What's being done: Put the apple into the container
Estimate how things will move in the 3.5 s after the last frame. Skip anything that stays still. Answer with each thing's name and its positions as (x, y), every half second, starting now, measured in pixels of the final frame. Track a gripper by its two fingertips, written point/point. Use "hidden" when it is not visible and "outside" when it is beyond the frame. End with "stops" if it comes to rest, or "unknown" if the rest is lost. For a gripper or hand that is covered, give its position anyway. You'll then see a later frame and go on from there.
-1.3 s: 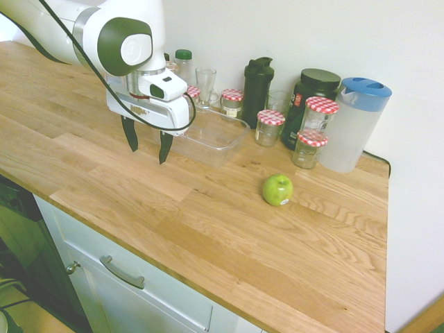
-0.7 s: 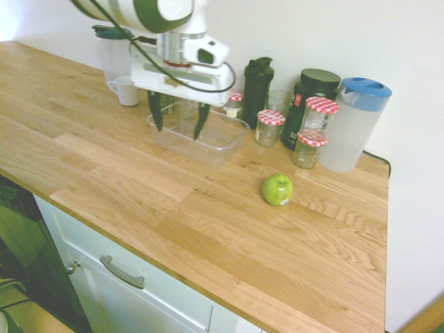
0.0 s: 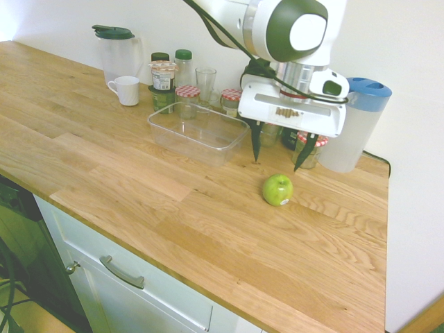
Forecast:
green apple: (277, 190) (277, 190) (277, 190) (277, 177) (238, 133) (201, 117) (197, 137) (198, 143)
robot gripper: (256, 162)/(294, 171) (261, 180)/(296, 193) (259, 188)/(293, 201) (260, 177)/(291, 188) (223, 136)/(251, 144) (188, 121)/(214, 127) (184, 139)/(208, 145) (184, 142)/(209, 148)

